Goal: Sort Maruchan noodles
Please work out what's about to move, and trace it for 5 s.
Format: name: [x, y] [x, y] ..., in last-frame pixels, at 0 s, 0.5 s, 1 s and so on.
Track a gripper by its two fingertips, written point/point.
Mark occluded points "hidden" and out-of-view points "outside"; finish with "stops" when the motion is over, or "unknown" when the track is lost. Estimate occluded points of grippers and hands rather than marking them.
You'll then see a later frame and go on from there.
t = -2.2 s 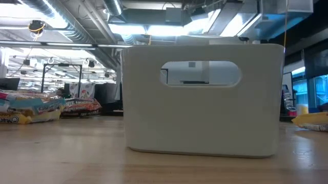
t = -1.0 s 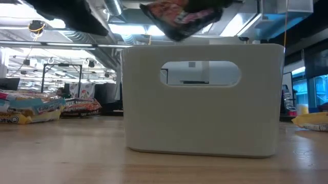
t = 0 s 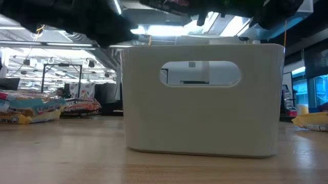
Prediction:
red and black noodle packet: [173, 0] hidden hidden hidden hidden hidden hidden [137, 44] [138, 44] [147, 40] [167, 37]
robot's left gripper: [139, 36]/[140, 27] [142, 4]/outside outside outside outside outside [125, 41]/[124, 40] [130, 43]/[129, 43] [131, 43]/[130, 42] [129, 30]/[127, 29] [127, 18]/[128, 17]
robot's right gripper: outside outside outside outside outside outside outside/[166, 5] [144, 11]/[149, 17] [140, 36]/[143, 39] [149, 28]/[150, 29] [178, 32]/[179, 34]

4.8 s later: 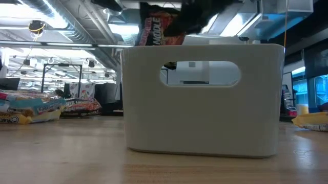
red and black noodle packet: [161, 35] [176, 41] [186, 41] [186, 33] [185, 33] [175, 44] [168, 62] [170, 84] [170, 97] hidden hidden
robot's left gripper: [122, 11]/[121, 9] [142, 35]/[146, 34] [168, 42]/[171, 39] [173, 42]/[174, 39] [175, 42]/[176, 40] [167, 49]/[167, 49] [158, 65]/[158, 65] [161, 83]/[162, 83] [162, 92]/[163, 92] [163, 100]/[163, 101] [163, 96]/[164, 97]
robot's right gripper: [165, 30]/[166, 32] [187, 39]/[187, 41] [187, 39]/[187, 41] [186, 27]/[186, 30] [184, 31]/[184, 34] [197, 43]/[199, 46] [205, 55]/[208, 59] stops

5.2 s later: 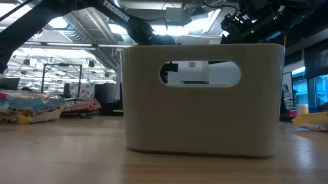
robot's left gripper: [164, 95]/[164, 97] [165, 93]/[165, 95] [164, 92]/[165, 94] [167, 91]/[169, 94] [169, 78]/[170, 78] [165, 82]/[165, 77] [167, 87]/[169, 80] [168, 90]/[172, 85] [179, 66]/[184, 61] [227, 25]/[237, 12] [239, 65]/[250, 56]
robot's right gripper: [205, 56]/[207, 60] [207, 63]/[210, 67] [208, 64]/[210, 68] [208, 64]/[210, 68] [208, 64]/[210, 68] [215, 76]/[219, 78] [219, 97]/[227, 98] [233, 115]/[236, 113] [271, 120]/[257, 116] [320, 84]/[300, 89] [320, 101]/[317, 114]

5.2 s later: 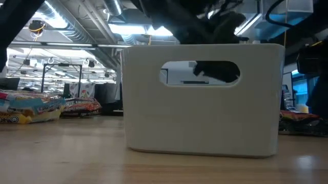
red and black noodle packet: [302, 123] [302, 123] [302, 123] [302, 123] [302, 123] [301, 123] [290, 121] [286, 116] [285, 111] [284, 108] [283, 106]
white plastic bin: [202, 100] [201, 100] [198, 98] [196, 98] [196, 98] [196, 98] [187, 96] stops
robot's left gripper: [240, 83]/[250, 77] [244, 100]/[254, 96] [243, 101]/[253, 98] [241, 100]/[251, 97] [246, 85]/[257, 83] [242, 100]/[253, 99] [243, 109]/[254, 108] [243, 109]/[254, 108] [242, 81]/[252, 76] [243, 80]/[257, 67] [247, 84]/[257, 70]
robot's right gripper: [309, 104]/[311, 119] [294, 106]/[302, 120] [279, 107]/[287, 119] [279, 86]/[278, 98] [322, 89]/[297, 98] outside/[303, 119] [316, 132]/[297, 128] [303, 128]/[303, 128] [311, 102]/[311, 102] [307, 84]/[307, 84] [295, 76]/[295, 76]

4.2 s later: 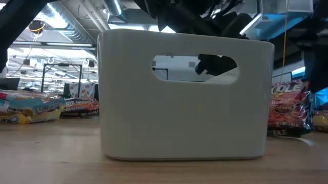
red and black noodle packet: [284, 108] [283, 107] [282, 106] [283, 102] [284, 94] [276, 87] [228, 81] [180, 75] hidden hidden hidden
yellow noodle packet: [316, 122] [315, 122] [314, 122] [312, 122] [309, 121] [306, 121] stops
robot's left gripper: [241, 80]/[253, 74] [244, 81]/[256, 67] [249, 81]/[258, 65] [252, 90]/[261, 74] [253, 89]/[259, 80] [261, 65]/[264, 58] [221, 43]/[222, 40] [182, 62]/[183, 61] [178, 81]/[178, 81] [178, 92]/[178, 92] [178, 75]/[179, 76]
robot's right gripper: [310, 87]/[310, 87] [305, 83]/[305, 83] [291, 73]/[291, 73] [278, 73]/[278, 73] [280, 74]/[280, 74] [279, 53]/[279, 53] [278, 50]/[278, 50] [268, 52]/[268, 52] [258, 67]/[258, 67] [255, 70]/[255, 70] [252, 66]/[252, 66]

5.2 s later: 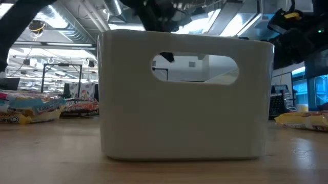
red and black noodle packet: [80, 107] [80, 107] [80, 107] [80, 108] [81, 109] [82, 110] [83, 110] [84, 110] [85, 108] [92, 107] [98, 105]
robot's left gripper: [171, 62]/[172, 62] [126, 70]/[128, 69] [94, 85]/[99, 87] [87, 89]/[93, 89] [79, 101]/[84, 101] [82, 106]/[86, 104] [85, 110]/[86, 109] [91, 109]/[91, 109] [102, 97]/[102, 97] [108, 93]/[108, 93] [110, 88]/[110, 88]
robot's right gripper: [250, 69]/[250, 69] [228, 74]/[228, 74] [213, 79]/[213, 79] [212, 88]/[212, 88] [213, 87]/[213, 87] [213, 87]/[213, 87] [212, 85]/[212, 85] [210, 82]/[210, 82] [205, 73]/[205, 73] [190, 54]/[190, 57] [149, 70]/[154, 74]

